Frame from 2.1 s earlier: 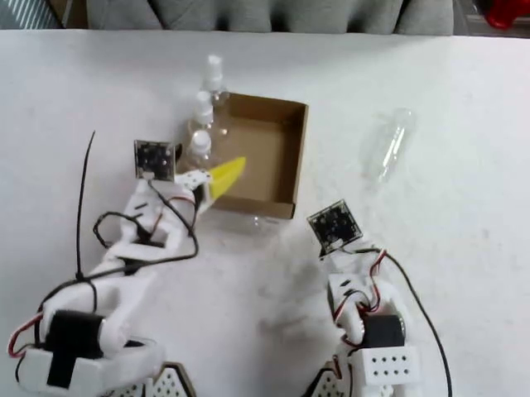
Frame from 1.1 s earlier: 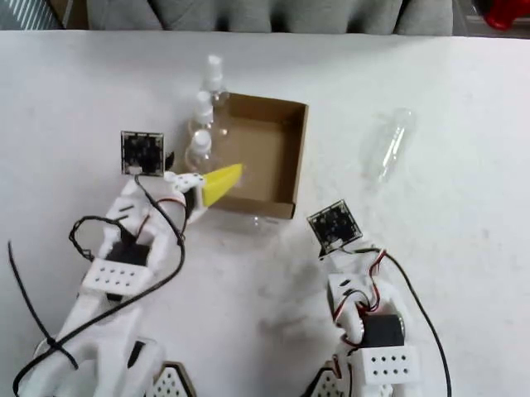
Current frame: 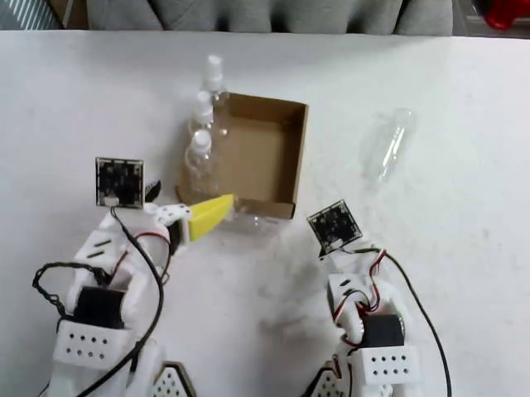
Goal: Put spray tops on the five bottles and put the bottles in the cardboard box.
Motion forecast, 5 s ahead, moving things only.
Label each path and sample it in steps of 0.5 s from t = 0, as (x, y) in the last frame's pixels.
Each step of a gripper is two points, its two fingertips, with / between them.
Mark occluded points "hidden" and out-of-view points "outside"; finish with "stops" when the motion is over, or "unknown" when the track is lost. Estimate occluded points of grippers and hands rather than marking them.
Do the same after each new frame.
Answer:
clear plastic bottle: (231, 222) (231, 222) (231, 222) (231, 222) (231, 222) (231, 222) (235, 222) (253, 225) stops
left gripper: (160, 180)/(234, 195) (151, 210)/(225, 223) (147, 227)/(198, 235) (149, 225)/(163, 224) (149, 212)/(164, 210) (162, 214)/(177, 211) (178, 220)/(192, 216) (209, 232)/(220, 234) (219, 245)/(231, 248) (187, 214)/(200, 217) (193, 219)/(205, 221)

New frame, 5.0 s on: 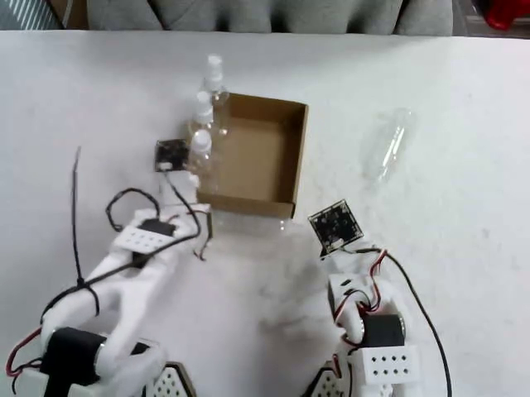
clear plastic bottle: (253, 225) (284, 231) (304, 226) (309, 221) (308, 222) (311, 223) (313, 224) (307, 223) stops
left gripper: (193, 219)/(205, 221) (237, 238)/(248, 241) (275, 263)/(287, 270) (276, 249)/(288, 255) (262, 230)/(275, 233) (270, 237)/(282, 241) (284, 247)/(296, 254) (263, 244)/(274, 250) (254, 266)/(264, 277) (269, 304)/(274, 319) (281, 329)/(282, 349)
right gripper: (324, 252)/(337, 248) (328, 251)/(341, 246) (335, 247)/(348, 243) (340, 244)/(352, 241) stops

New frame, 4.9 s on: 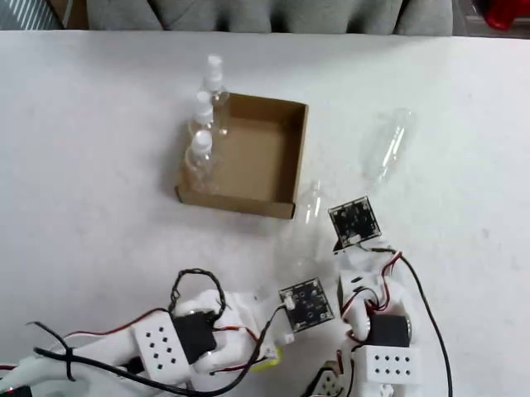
clear plastic bottle: (307, 223) (307, 223) (307, 223) (307, 223) (307, 223) (307, 223) (311, 222) (315, 220) stops
white spray top with tube: (279, 284) hidden hidden hidden hidden hidden hidden hidden (272, 273) hidden (272, 273)
white spray top with tube: hidden hidden (288, 323) (292, 324) (296, 325) (301, 326) (304, 326) (307, 326) stops
left gripper: (282, 333)/(282, 353) (278, 314)/(284, 335) (275, 294)/(286, 316) (273, 291)/(283, 314) (272, 291)/(279, 315) (270, 291)/(275, 316) (261, 277)/(263, 300) (250, 260)/(249, 281) (253, 256)/(257, 271) (265, 257)/(280, 262) (259, 242)/(278, 242)

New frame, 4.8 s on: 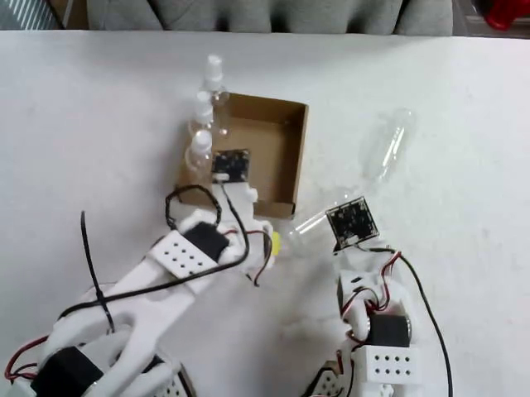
left gripper: (260, 242)/(278, 242) (258, 242)/(277, 242) (259, 244)/(276, 245) (255, 250)/(271, 253) (253, 255)/(270, 260) (251, 253)/(268, 257) (241, 242)/(257, 240) (235, 233)/(252, 227) (238, 226)/(254, 218) (239, 220)/(256, 209) (240, 221)/(257, 211)

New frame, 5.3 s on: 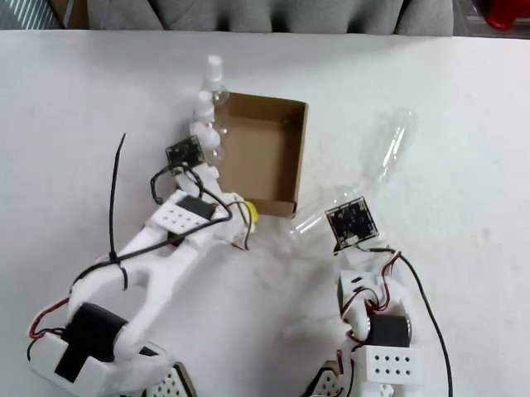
clear plastic bottle: (318, 219) (318, 219) (319, 215) (320, 208) stops
white spray top with tube: (272, 273) (272, 273) (272, 273) (272, 273) (272, 273) (272, 273) (272, 273) (272, 273) (272, 273) (272, 273) (252, 280)
left gripper: (241, 222)/(258, 215) (245, 238)/(262, 237) (262, 242)/(279, 238) (270, 236)/(286, 228) (272, 237)/(288, 229) (274, 238)/(290, 229) (275, 235)/(291, 225) (274, 227)/(289, 215) (273, 230)/(289, 220) (261, 257)/(275, 259) (240, 278)/(251, 283)

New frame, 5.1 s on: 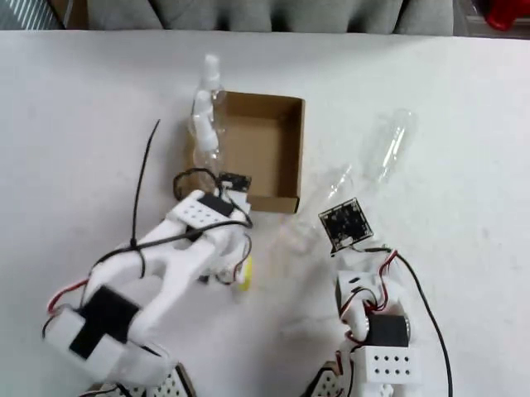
white spray top with tube: (248, 282) (242, 274) (236, 267) (230, 259) (227, 251) (224, 243) stops
left gripper: (236, 282)/(246, 286) (231, 275)/(240, 279) (226, 268)/(235, 271) (221, 261)/(229, 264) (219, 250)/(227, 251) (214, 239)/(222, 238) stops
right gripper: (335, 246)/(347, 243) (340, 235)/(354, 233) (346, 224)/(360, 223) (352, 213)/(367, 213) (339, 188)/(375, 180) (318, 178)/(365, 174) (313, 175)/(358, 175) (312, 173)/(355, 178) (314, 183)/(349, 181) (312, 189)/(342, 181) (311, 190)/(336, 183)

